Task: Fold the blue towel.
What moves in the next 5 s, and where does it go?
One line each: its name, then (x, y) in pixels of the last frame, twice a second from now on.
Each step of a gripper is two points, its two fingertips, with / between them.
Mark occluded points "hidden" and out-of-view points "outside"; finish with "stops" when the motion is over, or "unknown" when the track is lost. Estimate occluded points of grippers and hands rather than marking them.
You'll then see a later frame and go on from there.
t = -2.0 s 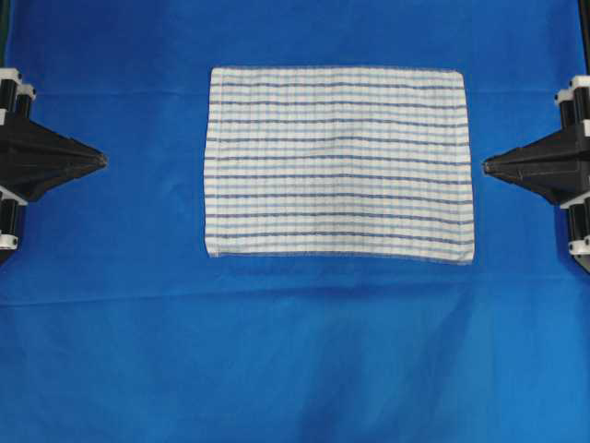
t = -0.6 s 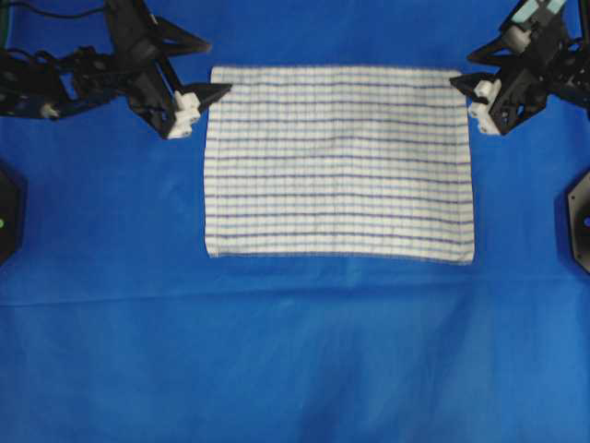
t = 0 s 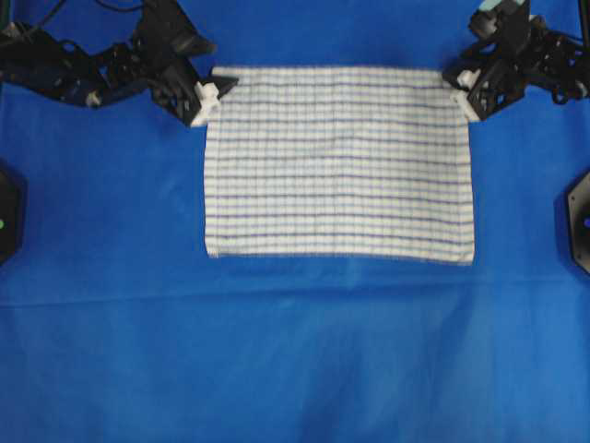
blue-striped white towel: (338, 163) (338, 157) (338, 148) (339, 144) (338, 177) (337, 193) stops
robot's left gripper: (216, 45)/(241, 83) (227, 66)/(229, 70) (227, 52)/(229, 56) (228, 55)/(231, 59) (233, 152)/(234, 157) (221, 219)/(221, 224) (219, 224)/(219, 229) (222, 195)/(221, 251) (219, 137)/(226, 189) (218, 133)/(228, 181) (218, 134)/(227, 172)
robot's right gripper: (441, 80)/(470, 48) (448, 72)/(458, 60) (453, 55)/(464, 42) (460, 54)/(471, 41) (454, 149)/(461, 134) (457, 219)/(462, 203) (459, 228)/(464, 212) (449, 240)/(462, 192) (460, 174)/(483, 128) (451, 176)/(474, 132) (445, 173)/(467, 131)

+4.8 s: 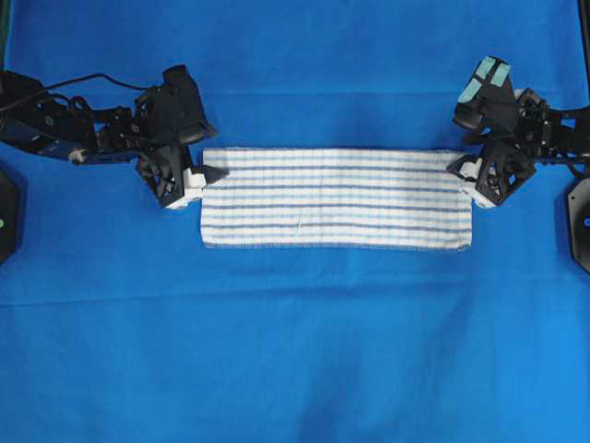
blue-striped white towel: (336, 198) (334, 194) (333, 190) (344, 167) (353, 149) (366, 147) (391, 149) (430, 148) (417, 154) (387, 159) (362, 160)
robot's left gripper: (217, 130)/(228, 176) (219, 148)/(222, 160) (218, 151)/(220, 157) (219, 133)/(221, 141) (236, 156)/(237, 165) (297, 241)/(296, 250) (388, 272)/(387, 281) (453, 271)/(453, 280) (440, 275)/(440, 284) (368, 269)/(368, 278) (357, 266)/(357, 280)
robot's right gripper: (446, 177)/(469, 134) (452, 159)/(461, 143) (453, 156)/(460, 142) (472, 121)/(481, 106) (471, 118)/(479, 103) (435, 48)/(445, 34) (398, 5)/outside (416, 5)/outside (407, 16)/(417, 2) (349, 28)/(357, 13) (342, 29)/(351, 14)

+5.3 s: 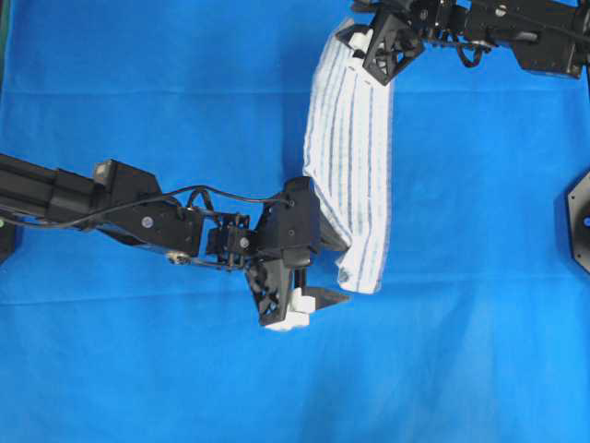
blue-striped white towel: (352, 157) (339, 165) (338, 165) (338, 165) (338, 165) (338, 165) (338, 164) (338, 160) (339, 144) (339, 155) (339, 191)
robot's left gripper: (349, 249)/(349, 302) (287, 228)/(285, 281) (265, 123)/(274, 173) (265, 104)/(277, 152) (287, 47)/(304, 92) (299, 26)/(319, 63) (301, 27)/(318, 57) (311, 45)/(313, 48) (315, 18)/(317, 22) (314, 53)/(315, 57) (305, 172)/(305, 177)
robot's right gripper: (331, 44)/outside (346, 39)/outside (396, 105)/(417, 53) (408, 133)/(426, 80) (395, 69)/(421, 24) (374, 56)/(399, 16) (377, 61)/(401, 24) (384, 49)/(393, 35) (383, 26)/(392, 12) (387, 57)/(396, 42) (389, 176)/(394, 159)

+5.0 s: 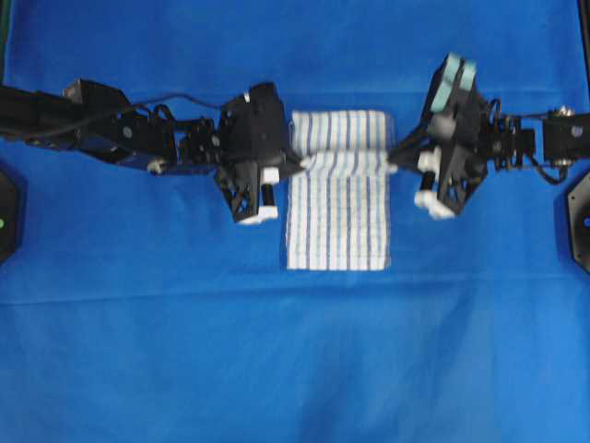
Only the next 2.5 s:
blue-striped white towel: (339, 190) (338, 203) stops
robot's left gripper: (305, 166)/(305, 171) (298, 234)/(298, 238) (297, 238)/(296, 243) (298, 223)/(297, 255) (270, 189)/(267, 229) (183, 151)/(182, 195)
robot's right gripper: (390, 169)/(395, 152) (387, 228)/(390, 210) (385, 239)/(387, 221) (374, 263)/(383, 210) (397, 224)/(409, 169) (485, 190)/(495, 128)

